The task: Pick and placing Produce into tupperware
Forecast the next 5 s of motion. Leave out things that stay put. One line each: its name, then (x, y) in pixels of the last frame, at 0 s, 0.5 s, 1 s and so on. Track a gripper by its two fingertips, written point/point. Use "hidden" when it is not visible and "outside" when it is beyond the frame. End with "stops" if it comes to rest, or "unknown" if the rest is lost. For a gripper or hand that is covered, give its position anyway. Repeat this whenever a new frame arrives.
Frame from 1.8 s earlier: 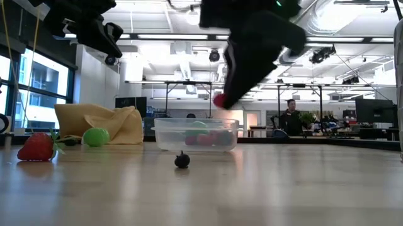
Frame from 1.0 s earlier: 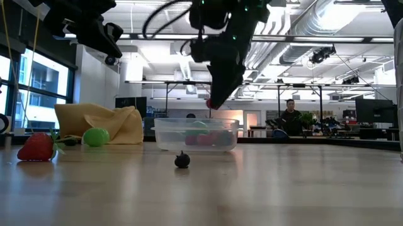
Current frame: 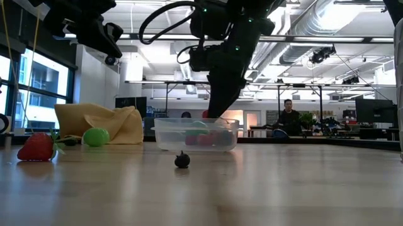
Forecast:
small red round fruit: (208, 116) (215, 142) (211, 142) (207, 142) stops
robot's right gripper: (210, 121)/(212, 122) (209, 120)/(211, 122) (226, 79)/(228, 80) (257, 76)/(257, 81) (255, 82)/(256, 85) (258, 84)/(258, 87) (259, 87)/(259, 90) stops

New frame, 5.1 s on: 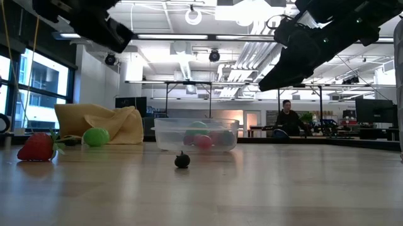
robot's left gripper: (121, 49)/(120, 49) (120, 18)/(119, 17) (138, 78)/(137, 78) (170, 101)/(167, 101) (188, 110)/(164, 114) (206, 135)/(181, 141) (203, 150)/(179, 159) (202, 157)/(178, 165) (198, 157)/(178, 163) (201, 155)/(186, 160) (206, 167)/(187, 174)
robot's right gripper: (259, 87)/(259, 90) (259, 86)/(259, 90) (259, 87)/(260, 90) (260, 88)/(260, 91) (260, 89)/(261, 92) (263, 93)/(264, 96) (264, 93)/(264, 96) stops

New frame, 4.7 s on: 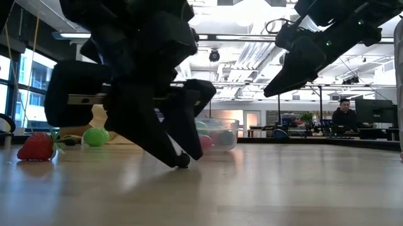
dark blueberry: (182, 161) (181, 161) (179, 162) (186, 149) (190, 102) (184, 107) (176, 125) (172, 142) (167, 144) stops
robot's left gripper: (204, 164)/(186, 171) (193, 173)/(176, 178) (189, 173)/(180, 176) (197, 159)/(188, 161) (198, 103)/(192, 105) (189, 106)/(185, 107) (180, 124)/(177, 125) (183, 124)/(174, 125) (165, 99)/(159, 99) (114, 105)/(110, 105) (101, 114)/(101, 113)

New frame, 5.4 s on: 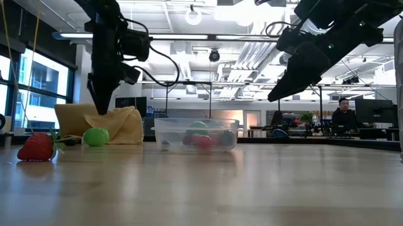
robot's left gripper: (100, 114)/(103, 113) (98, 116)/(106, 116) (92, 132)/(101, 132) (94, 142)/(104, 141) (101, 142)/(110, 141) (102, 142)/(108, 141) (106, 142)/(105, 141) (102, 141)/(98, 142) stops

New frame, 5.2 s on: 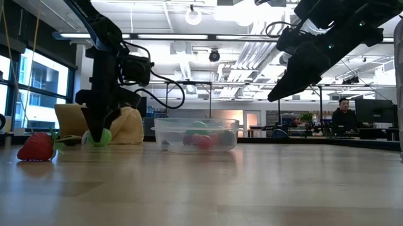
light green lime: (100, 137) (111, 131) (132, 115) (164, 95) (183, 96) (184, 109) (181, 118) (179, 121) (177, 122) (176, 125) (173, 136)
robot's left gripper: (102, 141)/(98, 142) (109, 140)/(104, 138) (136, 123)/(130, 118) (177, 93)/(170, 89) (190, 108)/(183, 107) (191, 119)/(183, 119) (188, 126)/(179, 128) (185, 128)/(175, 129) (184, 128)/(175, 129) (184, 128)/(175, 130) (183, 124)/(172, 126)

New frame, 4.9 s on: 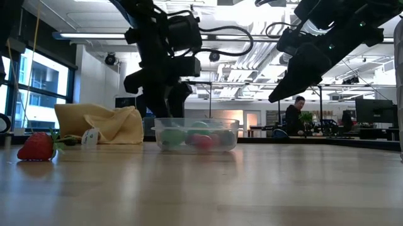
robot's left gripper: (182, 126)/(171, 128) (190, 101)/(178, 101) (167, 86)/(155, 89) (166, 96)/(155, 98) (186, 98)/(168, 103) (179, 123)/(160, 126) (180, 129)/(161, 131) (177, 138)/(157, 140) (180, 137)/(161, 140) (182, 137)/(165, 140) (182, 137)/(165, 140)

